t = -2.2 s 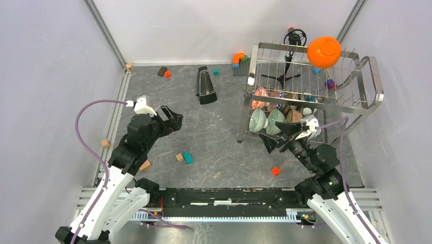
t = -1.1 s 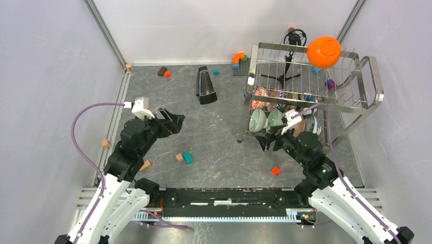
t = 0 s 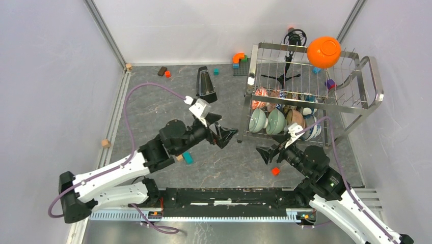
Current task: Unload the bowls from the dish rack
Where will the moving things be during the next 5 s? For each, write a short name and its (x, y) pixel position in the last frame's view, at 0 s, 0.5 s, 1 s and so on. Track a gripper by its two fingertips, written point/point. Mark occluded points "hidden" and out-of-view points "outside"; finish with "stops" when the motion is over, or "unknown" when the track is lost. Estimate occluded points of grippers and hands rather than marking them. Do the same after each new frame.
metal dish rack: (307, 93) (307, 93) (307, 93) (306, 93) (290, 94) (274, 96) (262, 99) (250, 101) (242, 103) (237, 102) (234, 96)
brown bowl with beige inside: (295, 122) (295, 122) (295, 122) (293, 123) (280, 126) (268, 129) (258, 132) (249, 135) (243, 136) (239, 135) (237, 129)
robot's left gripper: (222, 116)/(237, 128) (234, 105)/(252, 116) (238, 99)/(253, 105) (245, 103)/(249, 105) (228, 103)/(233, 104) (212, 106)/(217, 106) (199, 109)/(204, 110) (185, 114)/(190, 114) (180, 118)/(185, 117) (177, 120)/(182, 120) (174, 113)/(179, 112)
robot's right gripper: (256, 147)/(270, 136) (255, 151)/(268, 140) (255, 151)/(268, 140) (256, 150)/(270, 139) (256, 151)/(269, 140) (251, 162)/(259, 145) (271, 159)/(281, 135) (297, 138)/(317, 123) (279, 135)/(298, 128) (272, 129)/(281, 127) (268, 127)/(274, 126)

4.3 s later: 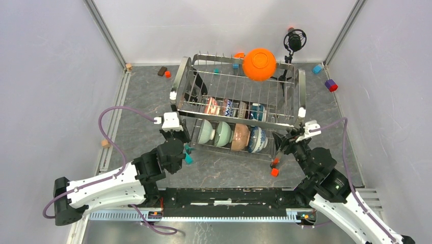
metal dish rack: (238, 104) (235, 98) (232, 93) stops
brown bowl with beige inside: (240, 137) (238, 131) (235, 124) stops
robot's left gripper: (178, 120)/(183, 119) (176, 118)/(181, 117) (175, 108)/(179, 107) (172, 109)/(181, 106) (163, 131)/(181, 126) (195, 145)/(209, 146) (220, 136)/(233, 141) (222, 128)/(234, 131) (227, 125)/(237, 129) (231, 124)/(238, 127) (234, 124)/(237, 126)
robot's right gripper: (274, 131)/(286, 128) (270, 125)/(277, 124) (266, 127)/(272, 126) (264, 128)/(278, 126) (266, 134)/(284, 129) (263, 140)/(279, 135) (261, 142)/(276, 137) stops

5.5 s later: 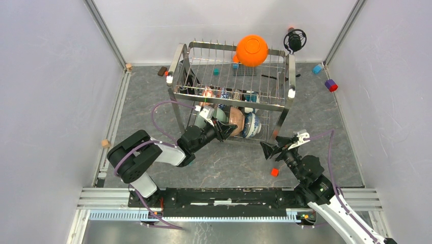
brown bowl with beige inside: (236, 121) (236, 121) (236, 124) (236, 131) (236, 133) (235, 133) (232, 133) (227, 134) (220, 139) (213, 146) (208, 155)
robot's left gripper: (235, 125)/(238, 126) (236, 125)/(238, 126) (235, 126)/(237, 127) (238, 131)/(239, 133) (239, 134)/(240, 135) (236, 133)/(237, 134) (233, 132)/(234, 133) (229, 133)/(230, 134) (222, 138)/(223, 139) (216, 146)/(217, 147) (212, 155)/(213, 156)
robot's right gripper: (260, 141)/(274, 136) (261, 141)/(274, 136) (261, 141)/(275, 136) (261, 140)/(273, 136) (261, 140)/(269, 137) (261, 140)/(270, 137) (260, 140)/(271, 137) (259, 142)/(273, 135) (264, 146)/(279, 136) (256, 161)/(265, 146) (251, 165)/(255, 149)

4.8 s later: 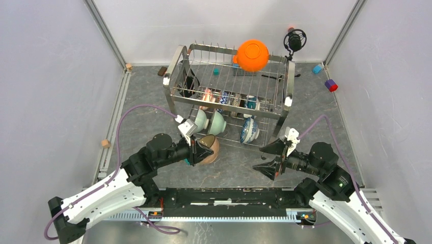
brown bowl with beige inside: (207, 150) (210, 163) (212, 162) (214, 161) (218, 162) (221, 165) (230, 170) (239, 175) (244, 176) stops
robot's left gripper: (212, 150)/(213, 151) (214, 167)/(215, 168) (218, 172)/(219, 174) (222, 175)/(222, 177) (226, 176)/(226, 178) (228, 179)/(228, 181) (236, 186)/(236, 188) (246, 190)/(246, 192) (250, 191)/(250, 193) stops
robot's right gripper: (253, 166)/(259, 150) (247, 161)/(252, 147) (245, 162)/(250, 149) (241, 160)/(247, 149) (237, 160)/(245, 149) (243, 162)/(252, 152) (246, 164)/(256, 155) (251, 170)/(261, 161) (253, 170)/(260, 163) (254, 169)/(258, 166) (254, 167)/(254, 167)

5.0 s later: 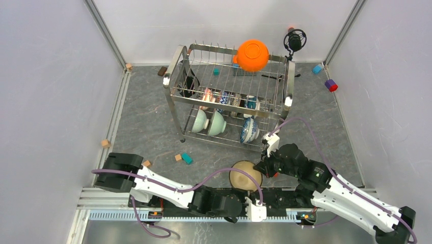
brown bowl with beige inside: (246, 177) (247, 178) (248, 179) (247, 178) (247, 178) (247, 178) (246, 177) (242, 179) (230, 179) (205, 162) (180, 147)
robot's left gripper: (253, 191)/(253, 193) (251, 183)/(254, 195) (245, 174)/(253, 197) (225, 169)/(242, 177) (222, 171)/(233, 171) (223, 173)/(232, 173) (228, 175)/(232, 175) (227, 175)/(227, 175) (214, 176)/(214, 176) (188, 159)/(188, 159) (162, 149)/(162, 149)
robot's right gripper: (254, 167)/(254, 167) (255, 168)/(255, 168) (256, 168)/(256, 168) (256, 168)/(256, 168) (256, 167)/(256, 167) (256, 166)/(256, 166) (255, 166)/(255, 166) (249, 168)/(256, 163) (248, 169)/(257, 158) (248, 170)/(256, 158) (246, 172)/(253, 159)

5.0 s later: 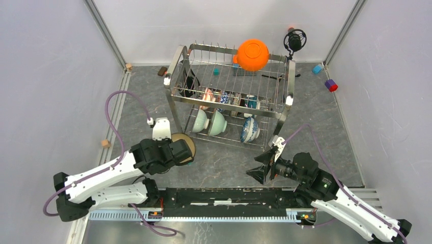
brown bowl with beige inside: (181, 148) (170, 132) (160, 116) (148, 102) (142, 90) (144, 86) stops
robot's left gripper: (163, 149)/(163, 149) (147, 146)/(147, 146) (136, 129)/(136, 129) (137, 107)/(137, 107) (136, 98)/(136, 98) (139, 96)/(139, 96) (139, 96)/(140, 92) (136, 95)/(140, 78) (145, 126)/(154, 110) (153, 140)/(166, 129) (178, 144)/(191, 141)
robot's right gripper: (246, 172)/(254, 159) (244, 173)/(251, 161) (243, 176)/(250, 163) (242, 173)/(249, 162) (242, 168)/(249, 157) stops

